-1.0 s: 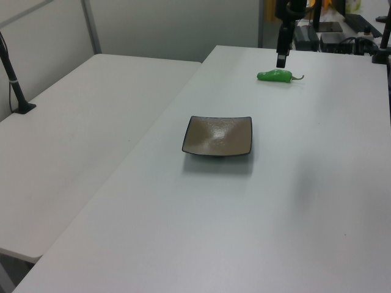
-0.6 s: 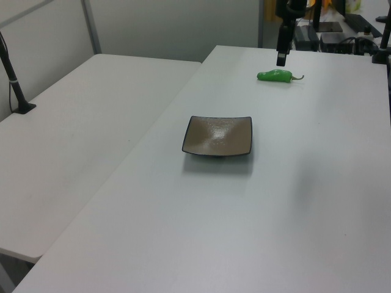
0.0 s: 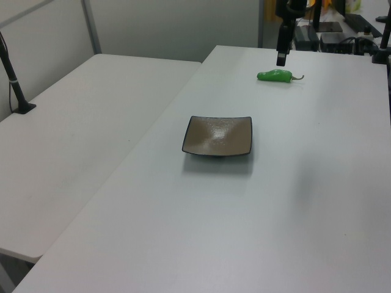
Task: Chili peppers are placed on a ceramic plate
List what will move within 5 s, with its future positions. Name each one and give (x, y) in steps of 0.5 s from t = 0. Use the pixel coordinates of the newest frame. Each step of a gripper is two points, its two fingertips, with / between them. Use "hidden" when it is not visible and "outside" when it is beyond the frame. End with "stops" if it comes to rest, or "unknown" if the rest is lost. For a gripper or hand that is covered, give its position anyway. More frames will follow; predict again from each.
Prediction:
green chili pepper: (277, 76) (277, 76) (277, 76) (277, 76) (277, 76) (277, 76) (277, 76) (277, 76) (275, 76) (269, 69) (258, 64)
gripper: (284, 54)/(280, 66) (285, 50)/(279, 61) (290, 40)/(284, 50) (288, 36)/(281, 45) (278, 40)/(269, 50) (281, 51)/(270, 61) (282, 66)/(271, 75) (282, 75)/(270, 85) (277, 78)/(272, 83) (271, 75)/(268, 78) (256, 71)/(255, 72)

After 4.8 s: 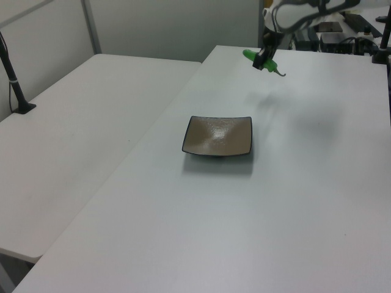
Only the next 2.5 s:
green chili pepper: (261, 61) (249, 69) (235, 94) (220, 118) (212, 134) (211, 137)
gripper: (259, 71)/(259, 72) (248, 79)/(248, 80) (235, 109)/(234, 110) (218, 130)/(216, 131) (216, 138)/(207, 141) (218, 118)/(204, 123)

